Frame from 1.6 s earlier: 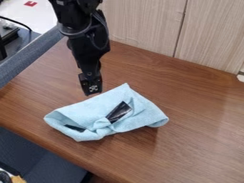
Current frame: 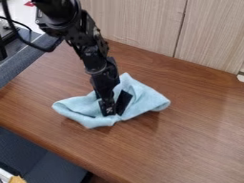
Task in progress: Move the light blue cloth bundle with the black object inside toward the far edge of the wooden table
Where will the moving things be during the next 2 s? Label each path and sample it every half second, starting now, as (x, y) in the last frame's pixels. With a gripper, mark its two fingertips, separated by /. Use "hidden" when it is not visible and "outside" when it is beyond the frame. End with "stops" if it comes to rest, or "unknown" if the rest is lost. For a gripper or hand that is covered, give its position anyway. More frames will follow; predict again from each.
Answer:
light blue cloth bundle with black object: (112, 103) (109, 81) (102, 67) (95, 68) (87, 73)
black robot gripper: (110, 116)/(107, 110) (109, 91)/(105, 86) (102, 76)/(99, 72) (93, 75)/(89, 70) (82, 76)/(77, 68)

